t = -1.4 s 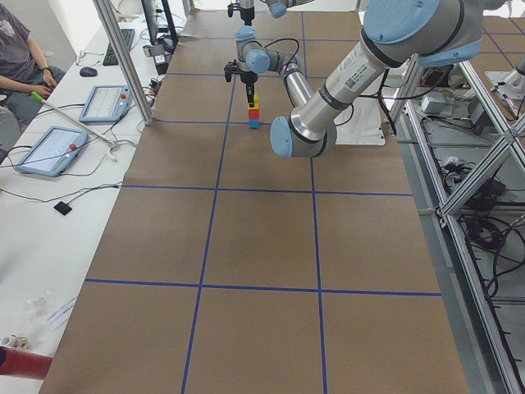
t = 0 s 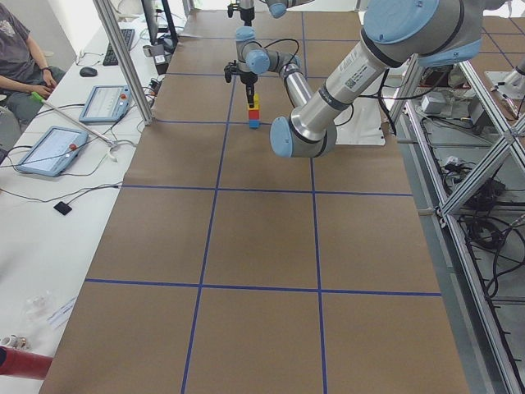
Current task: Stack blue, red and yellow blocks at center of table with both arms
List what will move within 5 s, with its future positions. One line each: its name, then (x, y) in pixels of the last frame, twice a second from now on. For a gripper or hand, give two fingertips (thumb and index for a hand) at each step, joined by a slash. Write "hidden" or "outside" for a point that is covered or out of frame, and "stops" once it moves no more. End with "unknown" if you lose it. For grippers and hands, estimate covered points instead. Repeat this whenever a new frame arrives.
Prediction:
human hand on the right: (48, 85)/(53, 89) (32, 51)/(31, 51) (18, 20)/(10, 16) stops
robot's left gripper: (252, 108)/(252, 101) (252, 108)/(252, 101) (252, 108)/(252, 101) (252, 108)/(252, 101) (252, 109)/(252, 99) (252, 103)/(252, 90) (253, 128)/(257, 114) (227, 183)/(237, 165) (214, 243)/(225, 219) (222, 263)/(229, 235) (224, 263)/(231, 236)
robot's right gripper: (249, 46)/(250, 38) (249, 46)/(250, 38) (249, 46)/(250, 38) (249, 46)/(250, 38) (249, 46)/(250, 38) (250, 46)/(251, 38) (251, 40)/(252, 32) (261, 25)/(262, 19) (263, 21)/(263, 16) (260, 20)/(261, 14) (259, 20)/(260, 13)

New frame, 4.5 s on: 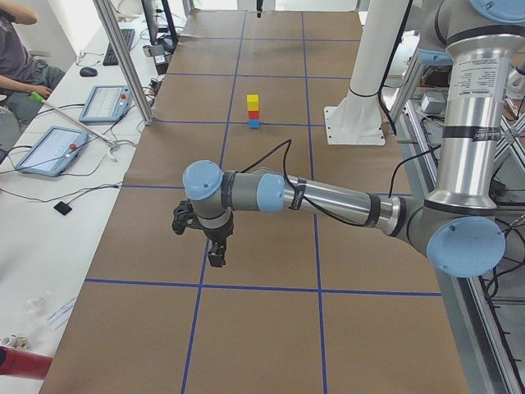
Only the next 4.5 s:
human hand on the left: (52, 89)/(49, 96) (52, 89)/(49, 96) (52, 89)/(49, 96) (52, 89)/(49, 96) (52, 89)/(49, 96) (52, 89)/(49, 96) (49, 89)/(48, 97) (41, 88)/(41, 100) (32, 86)/(35, 103) (26, 85)/(30, 106)
human hand on the right: (17, 21)/(9, 17) (18, 21)/(9, 18) (18, 23)/(10, 19) (19, 34)/(12, 29) (32, 48)/(29, 47) (45, 63)/(47, 65) (55, 74)/(59, 79) (54, 74)/(57, 79) stops
robot's left gripper: (222, 263)/(229, 235) (224, 263)/(231, 236) (225, 260)/(234, 232) (230, 267)/(238, 239) (240, 283)/(245, 253) (252, 290)/(255, 259) (259, 284)/(259, 253) stops
robot's right gripper: (260, 20)/(261, 14) (259, 20)/(260, 13) (259, 19)/(261, 11) (259, 19)/(260, 12) (259, 19)/(260, 12) (259, 19)/(261, 12) (261, 19)/(262, 12) (263, 13)/(266, 6) (266, 9)/(267, 2) (267, 9)/(268, 2)

